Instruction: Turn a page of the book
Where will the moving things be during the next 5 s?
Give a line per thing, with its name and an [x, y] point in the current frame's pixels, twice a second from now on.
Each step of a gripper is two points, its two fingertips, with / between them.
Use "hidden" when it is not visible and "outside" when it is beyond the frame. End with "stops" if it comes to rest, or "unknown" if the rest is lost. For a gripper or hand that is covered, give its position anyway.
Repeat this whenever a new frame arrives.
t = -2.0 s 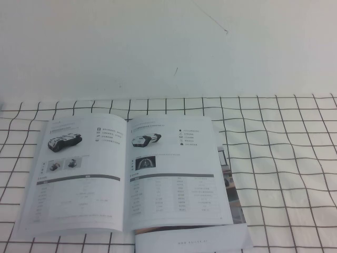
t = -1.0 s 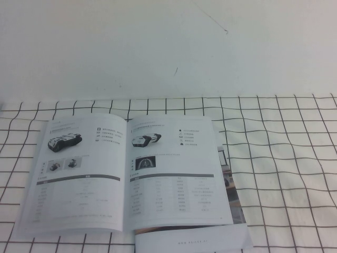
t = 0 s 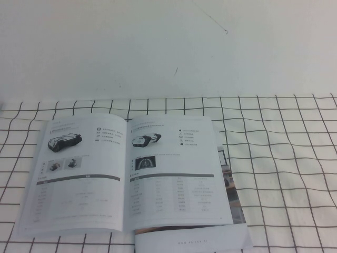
robot's left gripper: outside outside [73, 178]/[73, 178] [109, 127]/[109, 127] [95, 151]/[95, 151] [101, 175]/[101, 175] [100, 182]/[100, 182] [100, 182]/[100, 182] [103, 184]/[103, 184] stops
robot's right gripper: outside outside outside [313, 167]/[313, 167] [223, 157]/[223, 157] [202, 155]/[210, 148] [200, 167]/[214, 161] [203, 172]/[218, 171] [191, 172]/[205, 171] [171, 148]/[184, 150] [203, 180]/[216, 176]

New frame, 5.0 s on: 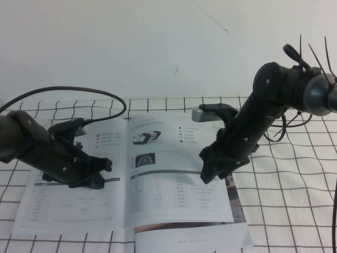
printed book page: [175, 168] [176, 168] [176, 168] [169, 163] [162, 159] [153, 154] [139, 150] [134, 151] [129, 152] [125, 152] [122, 150]
robot's left gripper: [105, 182]/[105, 182] [106, 183]/[106, 183] [106, 183]/[106, 183] [106, 183]/[106, 183] [107, 182]/[107, 182] [107, 182]/[107, 182] [108, 181]/[108, 181] [105, 167]/[105, 167] [88, 124]/[88, 124] [64, 93]/[64, 93] [100, 112]/[100, 112]
robot's right gripper: [203, 180]/[216, 176] [214, 173]/[228, 169] [203, 168]/[217, 165] [205, 175]/[220, 173] [189, 170]/[203, 171] [169, 158]/[182, 161] [149, 140]/[159, 145] [140, 126]/[147, 133] [137, 120]/[143, 129] [117, 120]/[122, 127] [115, 119]/[121, 126]

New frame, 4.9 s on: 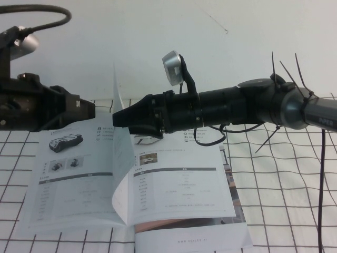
printed book page: [122, 150] [122, 151] [122, 150] [122, 150] [120, 149] [120, 148] [120, 144] [120, 141] [120, 139] [116, 139] [104, 141]
robot's left gripper: [91, 106]/[91, 106] [108, 131]/[108, 131] [91, 193]/[91, 193] [107, 192]/[107, 192] [134, 197]/[134, 197] [145, 204]/[145, 204] [137, 196]/[137, 196] [132, 193]/[132, 193] [131, 196]/[132, 196] [125, 194]/[125, 194] [117, 195]/[117, 195]
robot's right gripper: [115, 119]/[121, 126] [116, 119]/[122, 125] [116, 118]/[123, 124] [117, 117]/[123, 123] [113, 120]/[120, 125] [113, 120]/[120, 126] [112, 121]/[119, 127] [114, 122]/[119, 128] [114, 122]/[119, 127] [110, 93]/[114, 98] [156, 148]/[156, 148]

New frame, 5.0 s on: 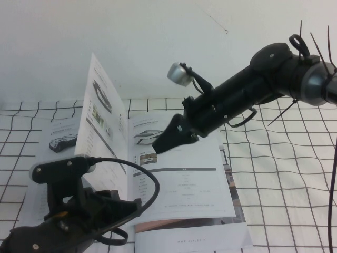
printed book page: [104, 141] [100, 142] [85, 149] [81, 160] [79, 163] [79, 168] [79, 174] [79, 172] stops
robot's left gripper: [117, 195]/[117, 195] [113, 194]/[114, 194] [91, 207]/[91, 207] [92, 207]/[92, 206] [119, 174]/[119, 174] [105, 166]/[105, 166] [109, 190]/[109, 190] [105, 136]/[106, 136] [116, 87]/[116, 88] [102, 195]/[102, 196] outside
robot's right gripper: [156, 148]/[156, 148] [180, 181]/[180, 181] [185, 187]/[185, 187] [186, 187]/[186, 187] [186, 188]/[186, 188] [191, 190]/[191, 190] [191, 190]/[191, 190] [200, 116]/[200, 116] outside outside outside

